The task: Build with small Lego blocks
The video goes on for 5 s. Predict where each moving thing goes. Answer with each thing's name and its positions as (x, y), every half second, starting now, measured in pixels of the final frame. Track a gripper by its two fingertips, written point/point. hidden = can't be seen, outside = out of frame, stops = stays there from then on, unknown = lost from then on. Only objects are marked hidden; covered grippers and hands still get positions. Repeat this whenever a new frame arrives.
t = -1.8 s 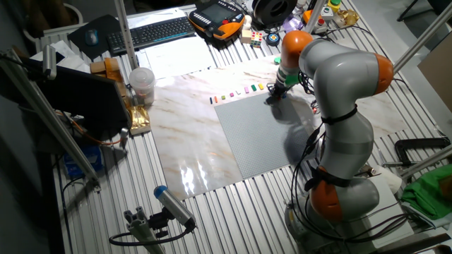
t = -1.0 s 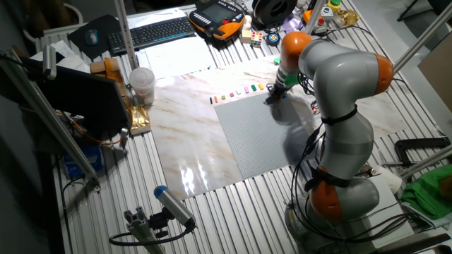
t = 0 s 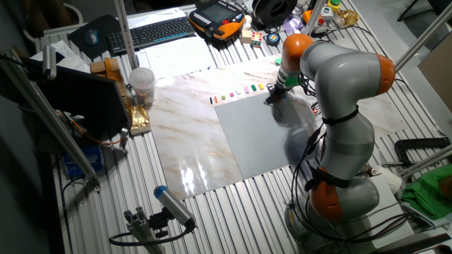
robot gripper: (274, 98)/(279, 97) (274, 98)/(279, 97) (274, 97)/(280, 96) (274, 96)/(281, 94) (274, 95)/(281, 94) (274, 95)/(281, 94) (274, 95)/(281, 94) (274, 95)/(281, 94) (273, 94)/(280, 92) (270, 92)/(277, 91) (265, 91)/(272, 90)

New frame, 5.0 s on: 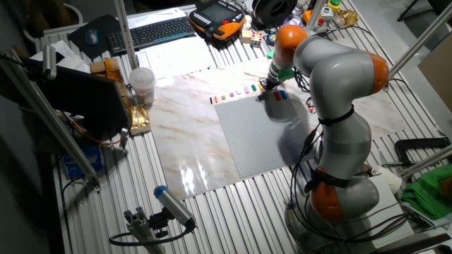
robot gripper: (265, 91)/(272, 90) (263, 90)/(270, 88) (263, 90)/(270, 88) (263, 90)/(270, 88) (263, 90)/(270, 88) (258, 87)/(266, 86) stops

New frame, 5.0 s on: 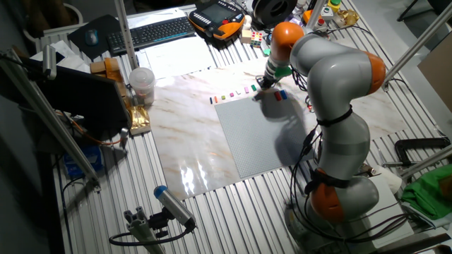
yellow Lego brick: (263, 87) (268, 90) (270, 96) (270, 97) (270, 97) hidden hidden hidden hidden hidden hidden
robot gripper: (261, 87)/(266, 86) (266, 90)/(270, 89) (268, 96)/(273, 95) stops

